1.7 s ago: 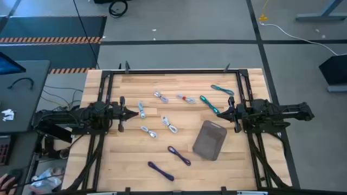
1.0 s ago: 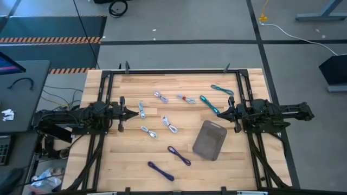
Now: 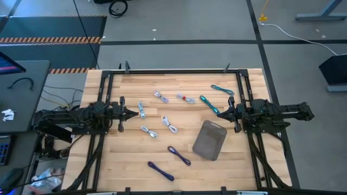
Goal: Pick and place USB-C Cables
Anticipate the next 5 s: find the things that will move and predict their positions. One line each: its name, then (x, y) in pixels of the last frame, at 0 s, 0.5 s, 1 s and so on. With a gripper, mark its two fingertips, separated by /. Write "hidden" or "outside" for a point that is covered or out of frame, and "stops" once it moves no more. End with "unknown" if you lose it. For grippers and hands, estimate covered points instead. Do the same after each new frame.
robot's left gripper: (138, 114)/(138, 114) (139, 114)/(138, 114) (138, 112)/(138, 113) (138, 111)/(138, 111) (134, 105)/(134, 105) (128, 98)/(128, 99) (128, 89)/(129, 95) (129, 90)/(130, 95) (131, 91)/(131, 96) (130, 89)/(131, 93) (129, 87)/(130, 91)
robot's right gripper: (217, 116)/(217, 115) (217, 115)/(217, 114) (228, 105)/(228, 104) (230, 94)/(230, 94) (234, 91)/(234, 91) (237, 87)/(236, 87) (222, 78)/(225, 75) (224, 86)/(228, 83) (220, 91)/(223, 88) (220, 94)/(223, 91) (215, 84)/(218, 80)

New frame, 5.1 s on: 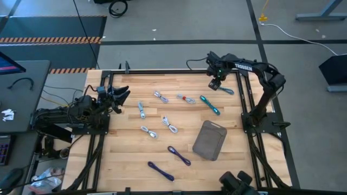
teal coiled cable: (222, 90) (222, 90) (223, 89) (220, 89) (214, 95) (206, 118) (205, 141) (213, 147) stops
robot's right gripper: (216, 85)/(219, 80) (218, 91)/(221, 86) (219, 91)/(219, 90) (218, 85)/(219, 84) (213, 90)/(213, 90) (205, 114)/(205, 114) (206, 142)/(207, 142) (218, 141)/(219, 141) (217, 139)/(218, 139) (216, 140)/(217, 140) (215, 142)/(216, 142)

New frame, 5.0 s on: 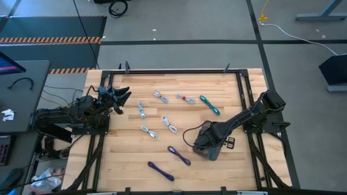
teal coiled cable: (210, 105) (210, 105) (210, 105) (210, 105) (210, 105) (210, 105) (210, 106) (211, 105) (190, 83) (185, 77) (190, 113)
robot's right gripper: (215, 142)/(216, 142) (212, 140)/(215, 141) (209, 112)/(212, 111) (205, 93)/(210, 90) (207, 101)/(212, 97) (208, 108)/(213, 105) (210, 110)/(214, 107) (213, 107)/(213, 107) (191, 87)/(192, 87) (186, 84)/(186, 84) (189, 118)/(190, 118)

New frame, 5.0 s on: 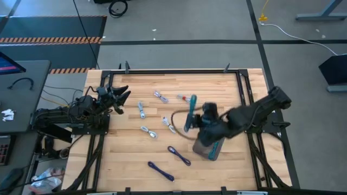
teal coiled cable: (190, 113) (199, 129) (206, 141) (211, 145) (212, 145) (211, 145) stops
robot's left gripper: (129, 87)/(131, 91) (129, 87)/(131, 91) (129, 87)/(131, 91) (129, 87)/(131, 91) (129, 87)/(131, 91) (129, 87)/(131, 91) (129, 87)/(131, 91) (129, 87)/(131, 91) (129, 87)/(131, 91) (129, 87)/(131, 91) (134, 97)/(135, 103)
robot's right gripper: (189, 118)/(190, 118) (205, 143)/(205, 143) (210, 141)/(211, 141) (213, 146)/(214, 147) (214, 146)/(215, 147) (211, 147)/(212, 147) (206, 146)/(211, 147) (193, 130)/(197, 130) (183, 116)/(188, 114) (173, 125)/(178, 123) (165, 127)/(169, 124)

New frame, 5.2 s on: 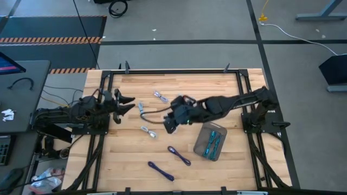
white coiled cable: (142, 110) (142, 110) (142, 110) hidden hidden hidden hidden hidden hidden hidden (159, 74)
robot's left gripper: (135, 99)/(135, 104) (133, 103)/(135, 108) (139, 115)/(137, 120) (145, 112)/(144, 117) (144, 114)/(142, 119) (145, 115)/(144, 120) (144, 116)/(144, 118) (148, 108)/(148, 108) (144, 102)/(144, 103) (163, 96)/(163, 96) (163, 69)/(163, 70)
robot's right gripper: (165, 117)/(168, 114) (173, 88)/(176, 84) (188, 75)/(190, 71) (191, 78)/(192, 73) (191, 78)/(192, 73) (191, 78)/(192, 73) (191, 79)/(192, 74) (191, 79)/(192, 74) (191, 81)/(192, 75) (208, 76)/(209, 74) (204, 69)/(205, 68)

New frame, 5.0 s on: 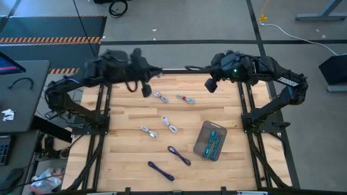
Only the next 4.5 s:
white coiled cable: (159, 74) (153, 72) (154, 75) (154, 76) (157, 77) (163, 77) (176, 79) (191, 107) hidden hidden
robot's left gripper: (163, 69)/(163, 70) (156, 70)/(156, 70) (156, 72)/(156, 72) (157, 73)/(157, 73) (160, 74)/(161, 75) (160, 73)/(161, 75) (155, 77)/(156, 86) (145, 78)/(148, 84) (142, 77)/(144, 83) (142, 77)/(145, 83)
robot's right gripper: (204, 69)/(205, 68) (178, 69)/(180, 65) (155, 76)/(159, 66) (152, 81)/(155, 69) (152, 81)/(154, 73) (154, 78)/(154, 77) (176, 84)/(176, 83) (198, 113)/(198, 112) (209, 131)/(209, 130) (202, 135)/(202, 135)

